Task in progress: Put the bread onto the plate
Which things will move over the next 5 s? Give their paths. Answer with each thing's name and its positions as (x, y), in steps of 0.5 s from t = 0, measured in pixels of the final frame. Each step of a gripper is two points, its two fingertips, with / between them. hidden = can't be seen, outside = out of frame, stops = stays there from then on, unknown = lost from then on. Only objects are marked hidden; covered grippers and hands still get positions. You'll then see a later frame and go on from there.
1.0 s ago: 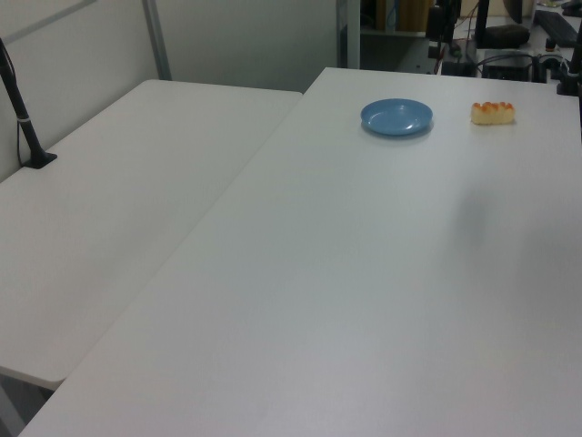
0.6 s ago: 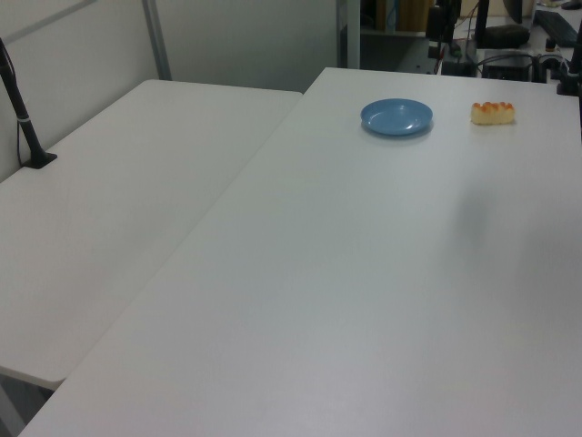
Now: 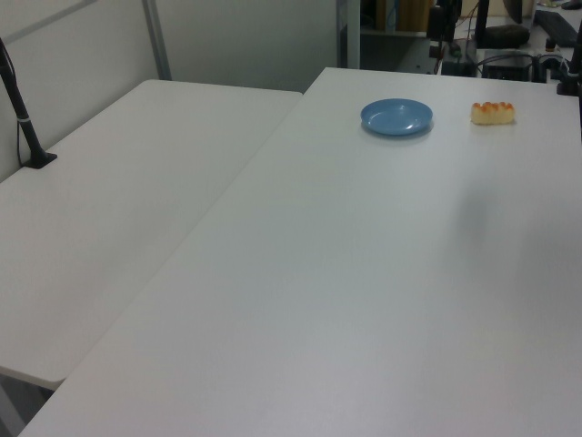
yellow bread with orange top: (493, 113) (493, 113) (493, 113) (493, 113) (493, 112) (481, 106) (455, 96) (409, 92) (391, 108) (392, 112) (391, 114)
gripper: (447, 42)/(435, 58) (471, 33)/(460, 50) (492, 49)/(497, 65) (480, 89)/(483, 107) (492, 95)/(495, 114) (492, 107)/(492, 113) (463, 100)/(461, 103) (413, 89)/(409, 92) (392, 109)/(389, 112) (400, 106)/(389, 115) (420, 68)/(401, 82)

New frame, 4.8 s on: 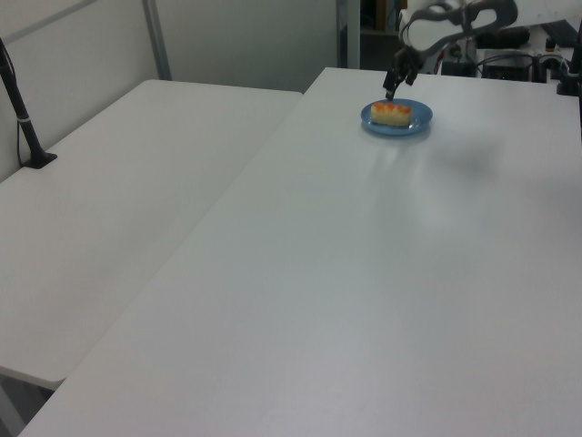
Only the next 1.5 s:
gripper: (407, 88)/(389, 102) (450, 38)/(429, 49) (469, 19)/(448, 31) (454, 38)/(444, 52)

